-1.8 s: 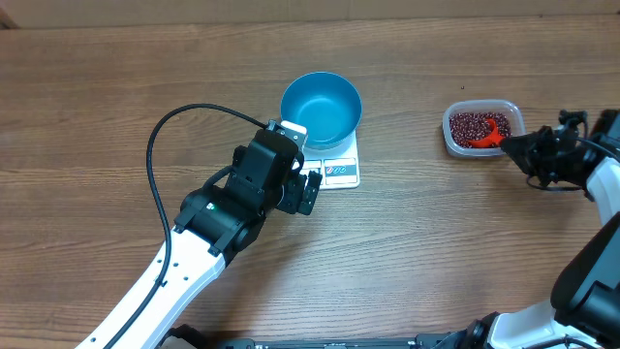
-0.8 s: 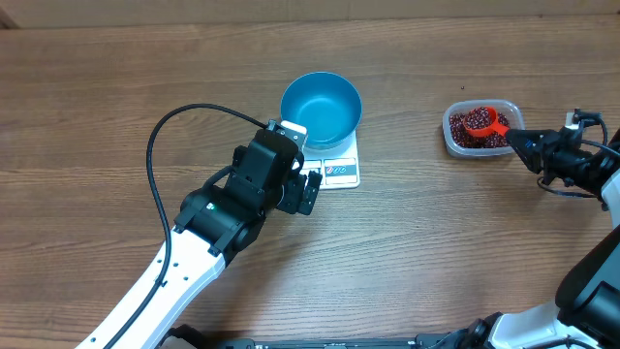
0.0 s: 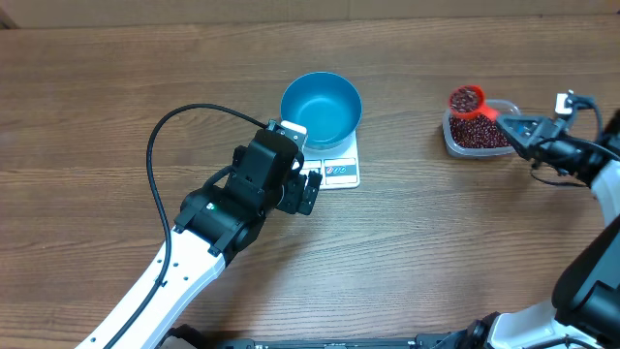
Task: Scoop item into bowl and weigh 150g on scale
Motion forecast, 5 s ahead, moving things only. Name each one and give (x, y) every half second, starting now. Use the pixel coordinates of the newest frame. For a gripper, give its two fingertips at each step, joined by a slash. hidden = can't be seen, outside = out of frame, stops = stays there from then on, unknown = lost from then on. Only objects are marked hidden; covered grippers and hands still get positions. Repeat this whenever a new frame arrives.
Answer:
red measuring scoop: (473, 103) (396, 84) (369, 86) (342, 88) (336, 90) (335, 88) (334, 76) (396, 32) (503, 76) (497, 112) (494, 129)
robot's right gripper: (492, 119)/(492, 119) (418, 96)/(418, 96) (365, 97)/(365, 97) (363, 98)/(363, 98) (364, 104)/(364, 103) (364, 103)/(364, 102) (364, 89)/(364, 89) (431, 59)/(431, 59) (514, 101)/(514, 101) (505, 134)/(505, 134) (503, 140)/(503, 140)

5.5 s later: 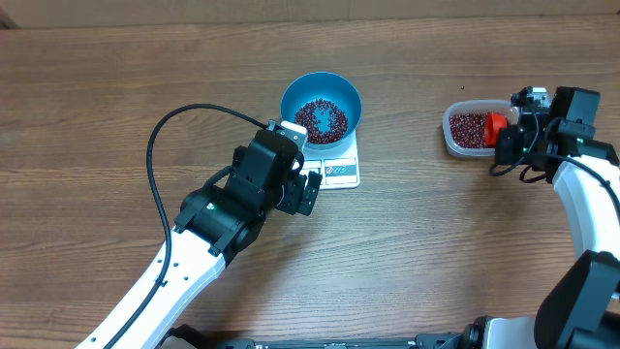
red measuring scoop: (496, 130) (476, 131) (473, 135) (470, 135) (469, 135) (472, 135) (475, 136) (480, 128) (481, 122) (480, 118) (481, 111)
robot's right gripper: (500, 141)/(500, 141) (471, 149)/(472, 149) (471, 151)/(471, 151) (469, 150)/(469, 150) (469, 148)/(469, 148) (481, 149)/(481, 149) (487, 152)/(487, 152) (496, 144)/(496, 144) (499, 141)/(499, 141) (499, 139)/(499, 139) (499, 134)/(499, 134)

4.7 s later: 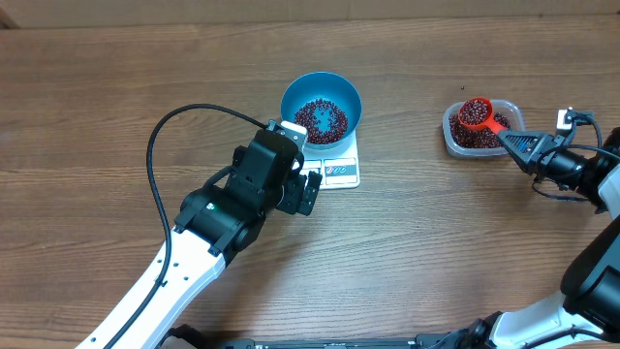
red measuring scoop: (480, 116) (482, 107) (484, 97) (486, 87) (441, 73) (387, 72) (350, 79) (341, 83) stops
robot's right gripper: (499, 137)/(499, 137) (499, 132)/(499, 132) (501, 130)/(501, 130) (506, 112)/(506, 112) (462, 92)/(462, 92) (410, 91)/(410, 91) (373, 95)/(373, 95) (371, 100)/(371, 100) (370, 101)/(370, 101) (360, 103)/(360, 103) (364, 99)/(364, 99)

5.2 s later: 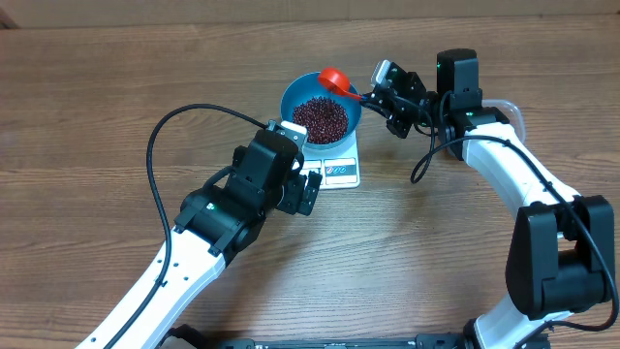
red measuring scoop: (338, 83) (346, 77) hidden hidden hidden hidden hidden (475, 135) stops
robot's right gripper: (364, 99)/(364, 99) (372, 93)/(372, 93) (426, 93)/(426, 93) (481, 120)/(481, 120) (504, 137)/(504, 137) (485, 150)/(486, 150) (472, 149)/(472, 149) (477, 147)/(477, 147) (475, 145)/(475, 145) (479, 147)/(479, 147) (489, 148)/(489, 148)

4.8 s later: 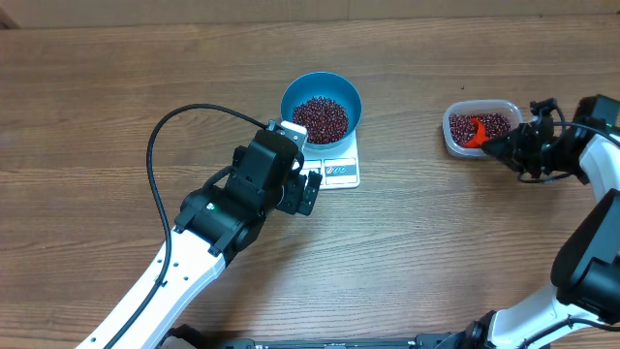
red measuring scoop: (475, 134) (474, 132) (472, 131) (474, 130) (479, 125) (479, 117) (479, 114) (479, 111) (469, 101) (426, 89) (367, 84)
robot's right gripper: (484, 148)/(484, 148) (485, 150)/(485, 150) (482, 145)/(482, 145) (485, 144)/(485, 144) (497, 139)/(497, 139) (498, 135)/(498, 135) (497, 135)/(497, 135) (499, 131)/(499, 131) (496, 123)/(496, 123) (445, 105)/(445, 105) (383, 96)/(383, 96)

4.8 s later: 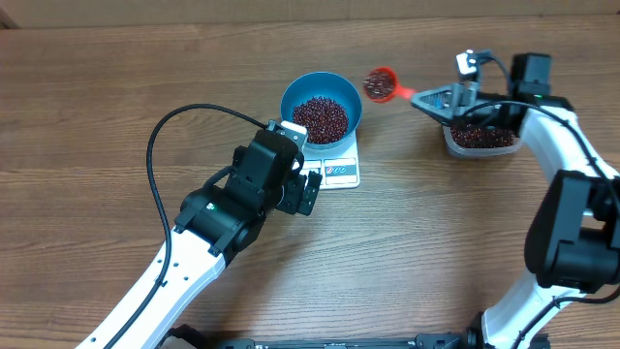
red measuring scoop: (387, 86) (337, 80) (340, 80) (343, 80) (346, 80) (346, 80) (346, 79) (355, 75) (399, 79) (442, 82) (494, 93)
robot's right gripper: (408, 100)/(408, 100) (365, 92)/(365, 92) (367, 92)/(367, 92) (370, 95)/(370, 95) (372, 93)/(372, 93) (372, 93)/(372, 93) (373, 93)/(373, 93) (375, 85)/(375, 85) (371, 77)/(371, 77) (431, 86)/(431, 86) (503, 123)/(503, 123)

